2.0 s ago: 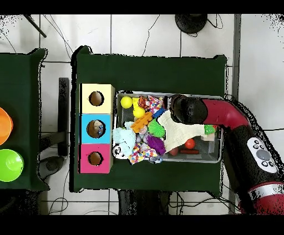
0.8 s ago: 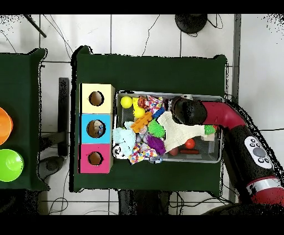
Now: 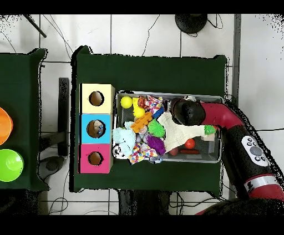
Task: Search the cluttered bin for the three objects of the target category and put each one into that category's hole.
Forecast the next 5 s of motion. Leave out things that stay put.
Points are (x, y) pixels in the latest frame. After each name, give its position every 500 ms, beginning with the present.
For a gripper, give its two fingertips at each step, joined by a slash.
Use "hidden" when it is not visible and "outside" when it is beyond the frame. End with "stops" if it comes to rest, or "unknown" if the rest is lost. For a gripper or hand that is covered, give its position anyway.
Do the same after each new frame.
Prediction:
small blue-grey packet: (168, 106) (168, 106) (169, 106) (170, 109) hidden hidden hidden hidden hidden hidden (111, 146)
gripper: (167, 102)/(175, 101) (169, 101)/(173, 101) (170, 101)/(173, 101) (171, 104)/(175, 103) (170, 105)/(174, 104) (162, 108)/(166, 107) (153, 117)/(157, 116) (144, 127)/(148, 126) (132, 134)/(136, 133) (121, 142)/(125, 141) (108, 145)/(112, 144)

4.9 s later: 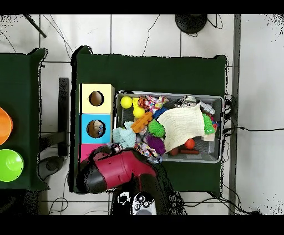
small blue-grey packet: (114, 146) (102, 148) (101, 148) (96, 147) (91, 145) (86, 142) (90, 134) (94, 130) (94, 127) (91, 125) (91, 124)
gripper: (111, 145)/(115, 144) (103, 146)/(107, 145) (103, 146)/(107, 145) (100, 143)/(104, 143) (90, 142)/(94, 141) (88, 136)/(92, 135) (92, 128)/(96, 128) (97, 125)/(100, 125) (97, 122)/(101, 122) (93, 119)/(97, 119) (92, 117)/(94, 117)

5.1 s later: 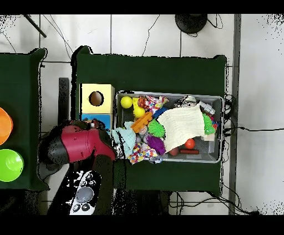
small blue-grey packet: (91, 124) hidden hidden hidden (98, 127) stops
gripper: (90, 117)/(96, 117) (88, 117)/(97, 117) (95, 114)/(105, 114) (125, 106)/(136, 109) (156, 106)/(166, 110) (164, 112)/(174, 115) (166, 115)/(176, 117) (165, 114)/(174, 115) (174, 110)/(184, 111) (175, 103)/(184, 103) (172, 105)/(181, 105)

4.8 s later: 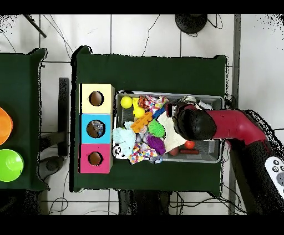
cream knitted cloth: (180, 126) (180, 126) (180, 126) (180, 126) (181, 126) (183, 125) (185, 126) (187, 126) (189, 130) (192, 139) (192, 144)
green spiky ball: (157, 128) (157, 128) (157, 128) (157, 128) (158, 128) (160, 128) (163, 129) (165, 132) (172, 139) (182, 147) (184, 148)
blue spiky ball: (160, 114) (160, 114) (160, 114) (160, 114) (161, 115) (162, 116) (163, 116) (164, 117) (172, 126) (183, 134) (189, 134)
gripper: (173, 104)/(182, 104) (170, 108)/(179, 107) (164, 113)/(173, 112) (158, 114)/(166, 113) (155, 120)/(162, 118) (158, 120)/(166, 118) (167, 121)/(170, 120) (170, 123)/(170, 123) (180, 132)/(180, 132) (200, 142)/(200, 142) (203, 140)/(203, 140)

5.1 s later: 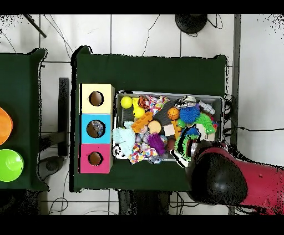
cream knitted cloth: (192, 145) (193, 145) (194, 144) (194, 142) (192, 139) (186, 136) (178, 133) (178, 135) (179, 131) (185, 124) (188, 119)
green spiky ball: (184, 148) (184, 148) (186, 147) (186, 147) (184, 148) (178, 148) (173, 145) (174, 145) (178, 140) (184, 133) (188, 126)
blue spiky ball: (190, 134) (190, 136) (191, 136) (190, 135) (188, 135) (182, 135) (176, 133) (175, 134) (178, 128) (183, 122) (186, 116)
gripper: (203, 141)/(203, 141) (204, 140)/(204, 140) (208, 142)/(208, 142) (208, 142)/(208, 142) (206, 142)/(206, 142) (200, 143)/(200, 143) (189, 139)/(189, 139) (184, 139)/(184, 139) (184, 137)/(184, 137) (191, 128)/(191, 128) (198, 120)/(198, 120)

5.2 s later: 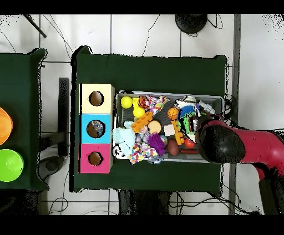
cream knitted cloth: (188, 117) (188, 117) (189, 117) (189, 118) (189, 120) (189, 121) stops
green spiky ball: (189, 123) (189, 123) (186, 125) (182, 127) (179, 129) (176, 133) (175, 140) stops
blue spiky ball: (188, 113) (187, 113) (185, 115) (181, 116) (179, 117) (178, 119) (176, 122) stops
gripper: (200, 114)/(200, 114) (198, 115)/(198, 115) (194, 117)/(194, 117) (188, 117)/(188, 117) (183, 120)/(183, 120) (179, 123)/(186, 121) (182, 122)/(190, 120) (191, 122)/(200, 121) (192, 132)/(202, 130) (177, 140)/(187, 138) (169, 145)/(178, 143)

